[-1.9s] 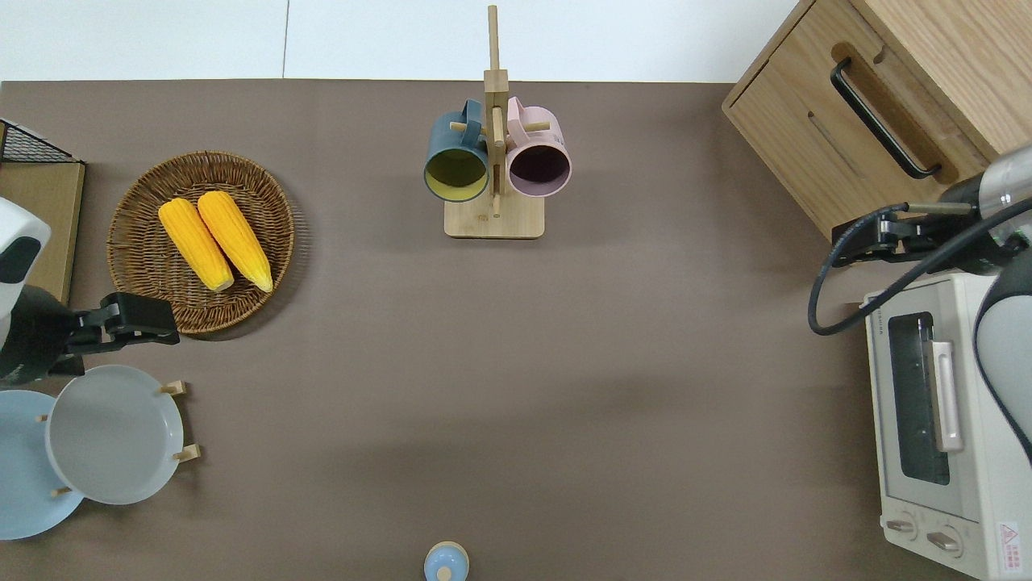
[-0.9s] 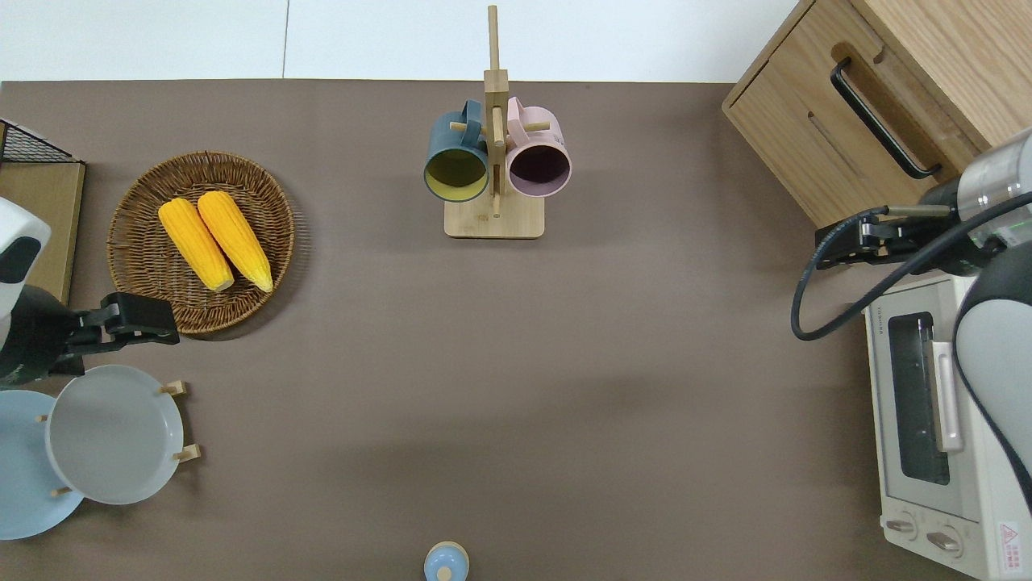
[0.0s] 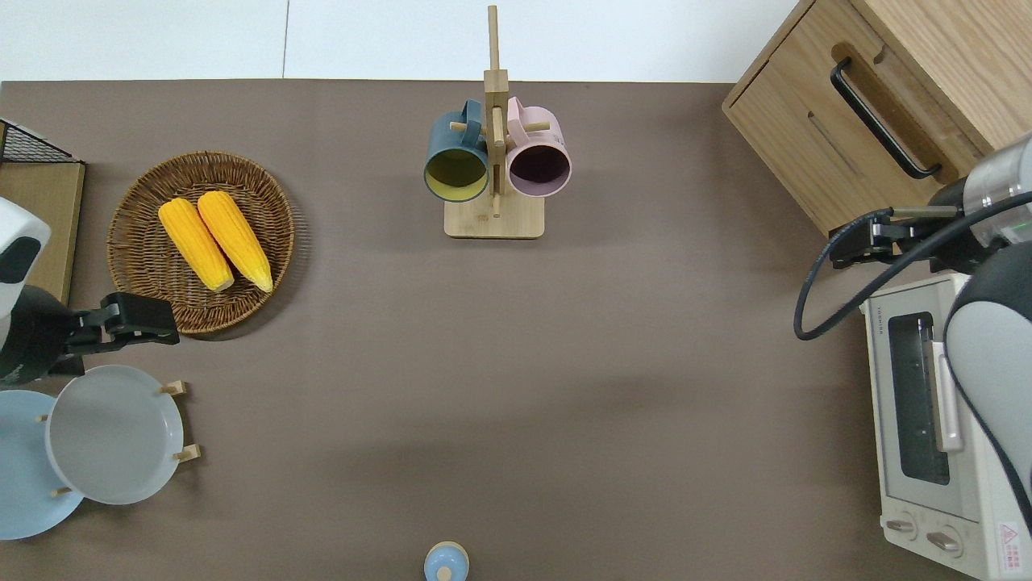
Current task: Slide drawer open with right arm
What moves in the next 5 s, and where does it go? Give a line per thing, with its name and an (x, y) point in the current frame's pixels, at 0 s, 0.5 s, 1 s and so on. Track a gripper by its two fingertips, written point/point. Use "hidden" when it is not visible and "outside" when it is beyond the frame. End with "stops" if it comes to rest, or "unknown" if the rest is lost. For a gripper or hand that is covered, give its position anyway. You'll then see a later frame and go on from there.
robot's right gripper: (937, 258)/(842, 258) (912, 244)/(812, 254) (901, 221)/(807, 246) (907, 174)/(825, 211) (877, 127)/(814, 172) (870, 90)/(822, 140) (876, 70)/(834, 120) (886, 69)/(845, 115) (890, 69)/(857, 106) (878, 82)/(869, 91) (865, 91)/(857, 100)

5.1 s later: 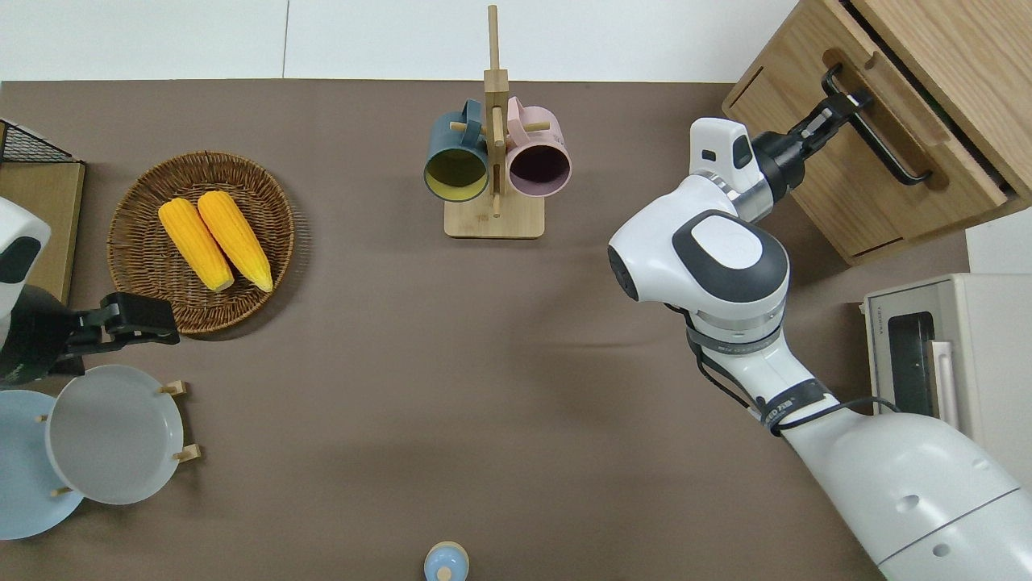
wooden drawer with black handle: (963, 76) (945, 88) (898, 122) (862, 148) (827, 173) (816, 181) stops
small green packet: hidden (908, 131) (861, 166) (824, 192) (790, 220) (779, 229) stops
robot's right gripper: (855, 99)/(847, 107) (814, 129)/(807, 137) (772, 160)/(766, 167) (734, 189)/(728, 196) (707, 212)/(703, 219) (706, 214)/(702, 220) (711, 208)/(699, 225) (709, 204)/(686, 233) (697, 215)/(672, 239) (662, 234)/(636, 256) (637, 271)/(597, 290)

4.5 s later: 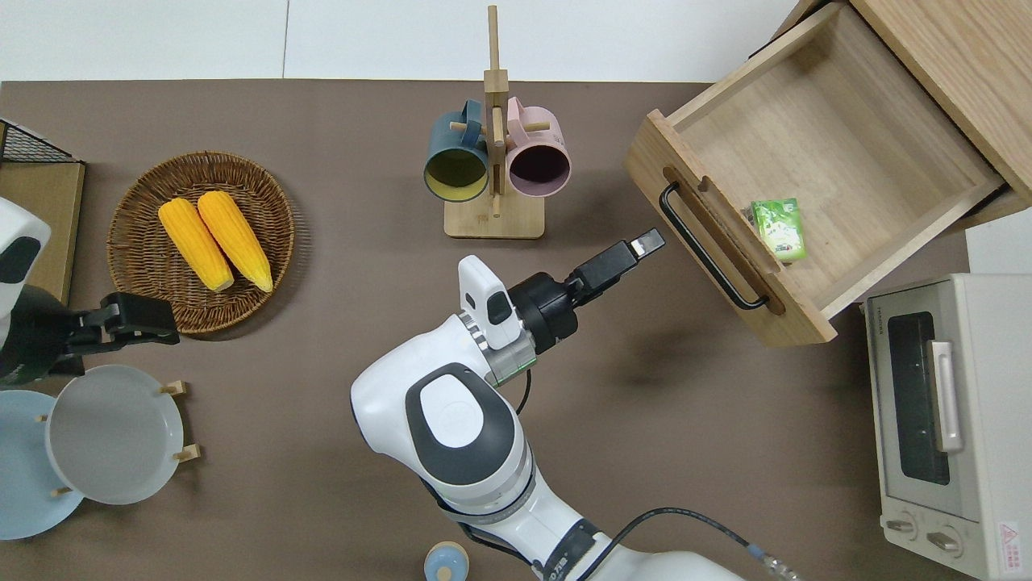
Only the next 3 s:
robot's right gripper: (661, 235)/(634, 257) (635, 275)/(594, 293) (664, 304)/(589, 315) (762, 295)/(667, 301) (879, 274)/(786, 276) (926, 279)/(838, 284) (944, 277)/(855, 281)

